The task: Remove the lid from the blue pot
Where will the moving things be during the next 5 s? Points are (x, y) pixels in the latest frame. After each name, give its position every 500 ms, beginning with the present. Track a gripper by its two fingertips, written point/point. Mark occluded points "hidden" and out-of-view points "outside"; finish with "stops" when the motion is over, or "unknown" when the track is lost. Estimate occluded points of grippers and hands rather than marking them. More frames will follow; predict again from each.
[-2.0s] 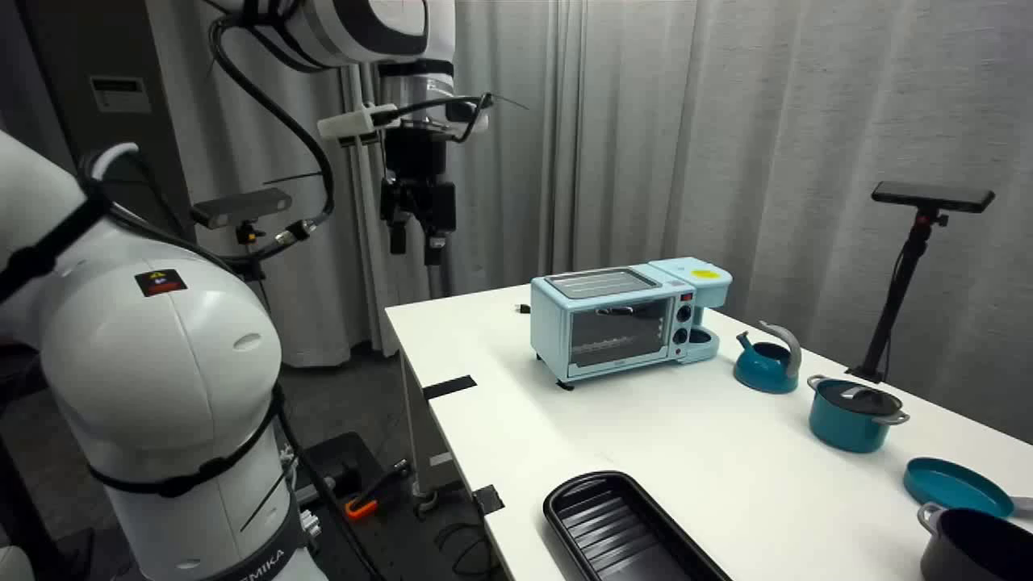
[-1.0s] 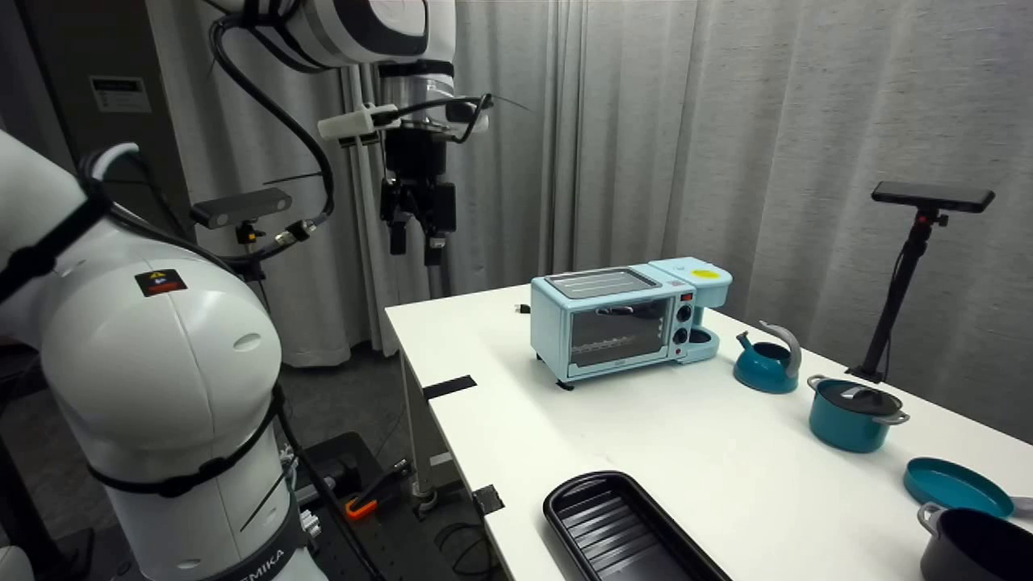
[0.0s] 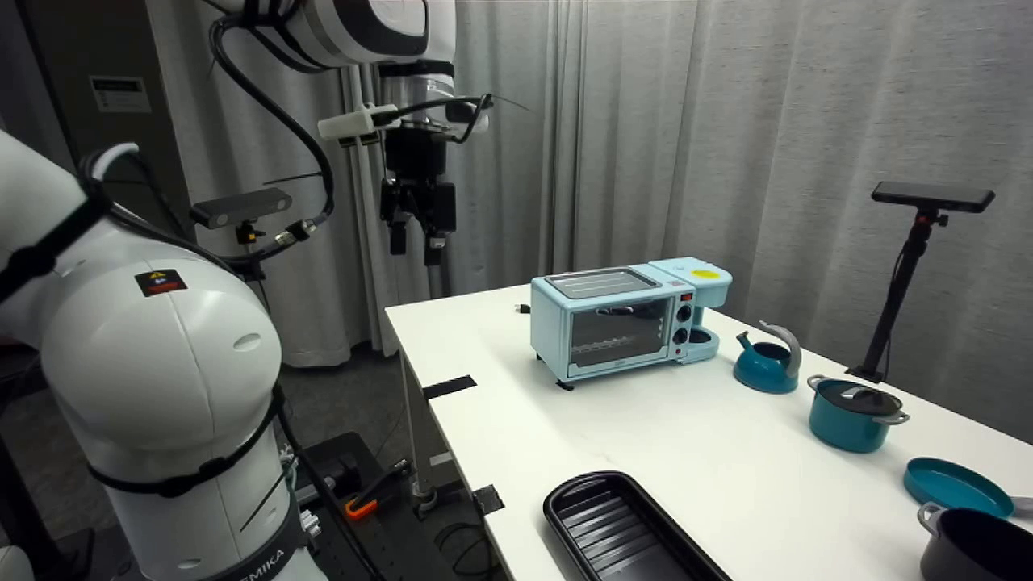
gripper: (434, 264)/(402, 254) (434, 264)/(402, 254) (446, 268)/(415, 258) (507, 279)/(473, 267) (609, 283)/(566, 267) (666, 285)/(616, 268) (666, 285)/(616, 268) (675, 294)/(628, 276) (712, 300)/(665, 284) (766, 309)/(714, 296) (795, 335)/(746, 321)

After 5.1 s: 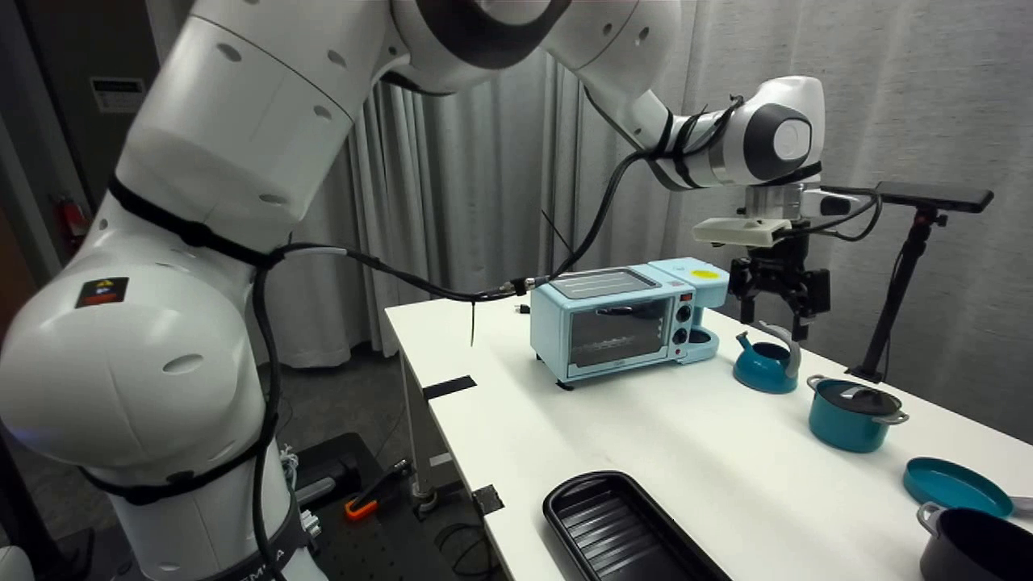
gripper: (799, 339)/(750, 324) (829, 353)/(780, 338) (842, 351)/(793, 337) (842, 354)/(794, 340) (856, 376)/(807, 360) (865, 383)/(815, 366) (862, 388)/(815, 370) (840, 393)/(800, 374) (856, 392)/(816, 374) (870, 399)/(834, 382) (866, 399)/(852, 392)

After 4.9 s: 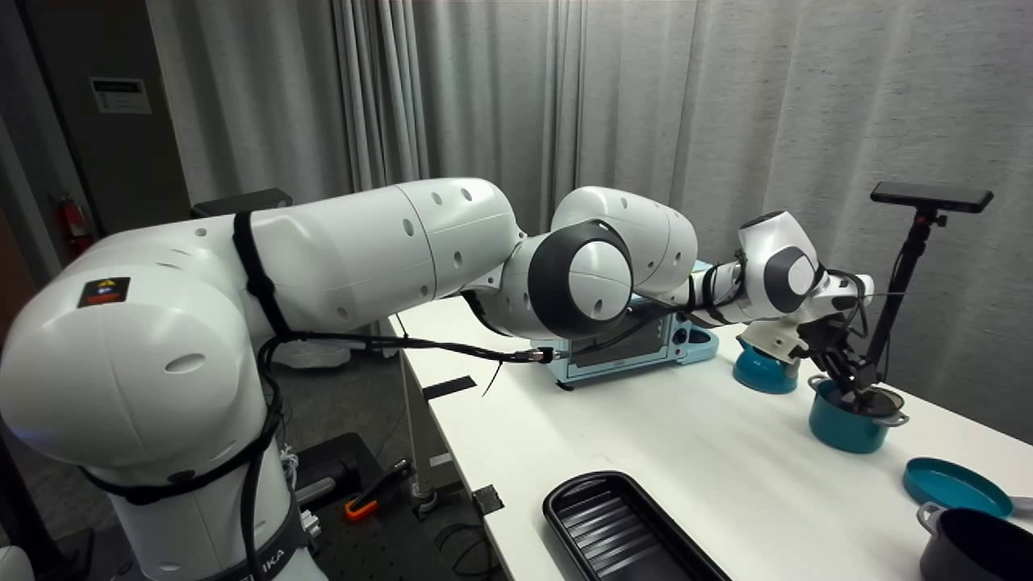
round glass pot lid: (865, 399) (873, 399) (881, 397) (889, 395) (880, 398) (866, 404) (871, 406) (884, 408) (917, 410) (880, 443) (818, 462)
gripper: (868, 400)/(851, 392) (865, 396)/(857, 392) (891, 389)/(883, 385) (904, 384)/(896, 380) (875, 391)/(867, 387) (859, 403)/(851, 399) (858, 407)/(849, 403) (886, 400)/(877, 396) (915, 404)/(904, 400) (880, 439)/(870, 434) (821, 456)/(811, 451)

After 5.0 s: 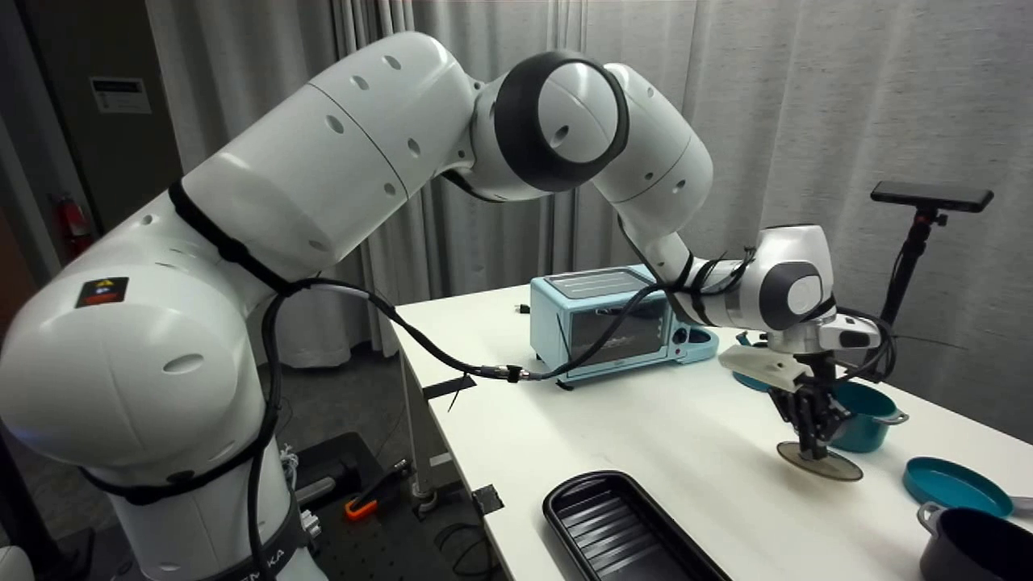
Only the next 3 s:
round glass pot lid: (818, 462) (787, 467) (775, 468) stops
gripper: (821, 456)/(811, 451) (784, 464)/(775, 459) (797, 465)/(762, 446) (818, 439)/(769, 413) (831, 421)/(778, 396) stops

